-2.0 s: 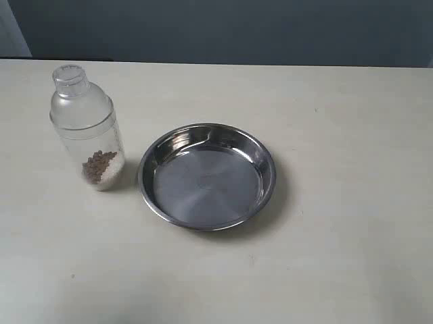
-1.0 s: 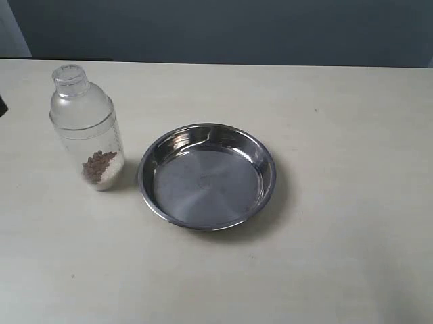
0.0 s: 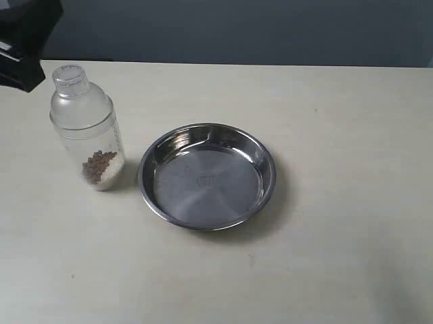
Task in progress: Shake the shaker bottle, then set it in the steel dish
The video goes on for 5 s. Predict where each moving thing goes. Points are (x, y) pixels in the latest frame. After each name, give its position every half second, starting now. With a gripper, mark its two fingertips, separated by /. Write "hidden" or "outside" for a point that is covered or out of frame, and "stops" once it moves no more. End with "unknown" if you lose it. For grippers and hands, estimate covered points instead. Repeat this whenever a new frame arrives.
clear plastic shaker bottle: (87, 127) (87, 127) (87, 127) (87, 127) (87, 127) (87, 127) (88, 126) (89, 126) (89, 125) (90, 126) (77, 125)
robot's left gripper: outside (36, 15)/(107, 29) (28, 50)/(97, 61) (54, 89)/(116, 100) (64, 104)/(123, 115) (73, 114)/(129, 124) (76, 115)/(131, 124) (76, 118)/(130, 127) (78, 119)/(125, 126) (78, 120)/(125, 128) (65, 120)/(114, 125)

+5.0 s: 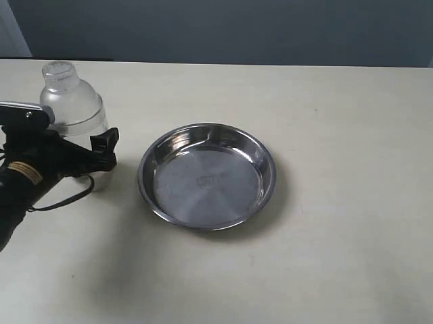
clear plastic shaker bottle: (77, 125) (88, 17) (167, 81) (211, 53) (212, 51) (212, 50) (211, 49) (206, 50) (207, 126) (210, 113) (187, 68)
robot's left gripper: (65, 120)/(114, 125) outside (169, 64)/(220, 81) (215, 27)/(272, 47) (218, 101)/(268, 121) (224, 14)/(284, 35) (212, 84)/(263, 104) (208, 23)/(268, 46) (217, 57)/(273, 77) (157, 79)/(212, 89) (164, 92)/(215, 101)

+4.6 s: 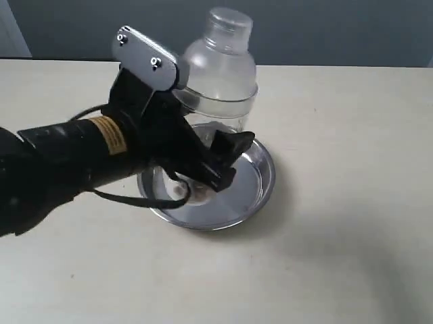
clear plastic shaker bottle: (210, 105) (181, 58) (171, 40) (188, 63) (206, 87) (215, 81) (223, 66) (214, 67) (206, 93) (192, 105) (157, 67)
robot's left gripper: (194, 91)/(248, 118) (152, 92)/(203, 95) (177, 86)/(228, 104) (209, 17)/(270, 37) (205, 103)/(255, 124) (220, 28)/(280, 54) (229, 86)/(283, 112) (221, 54)/(277, 86) (221, 24)/(283, 48) (217, 39)/(276, 68) (160, 74)/(211, 89)

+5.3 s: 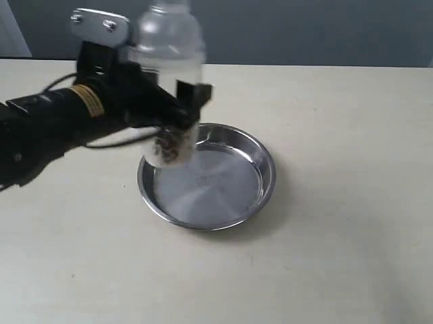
clear plastic shaker bottle: (169, 81) (160, 95) (177, 72) (193, 50) (205, 46) (209, 70) (212, 93) (221, 83) (221, 102) (213, 124) (207, 134)
robot's left gripper: (164, 75)/(216, 81) (161, 95)/(211, 105) outside (207, 44)/(263, 61) (204, 53)/(257, 80) outside (214, 86)/(264, 106) (222, 59)/(275, 79) (218, 103)/(264, 119) (211, 108)/(256, 124) (200, 124)/(244, 137)

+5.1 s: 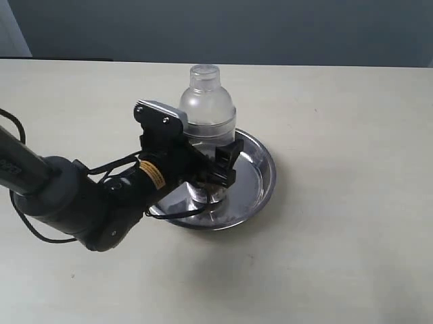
robot's left gripper: (200, 124)/(244, 138) (195, 116)/(246, 135) (199, 108)/(250, 127) (198, 85)/(253, 104) (196, 72)/(253, 91) (180, 19)/(245, 40) outside outside outside outside outside

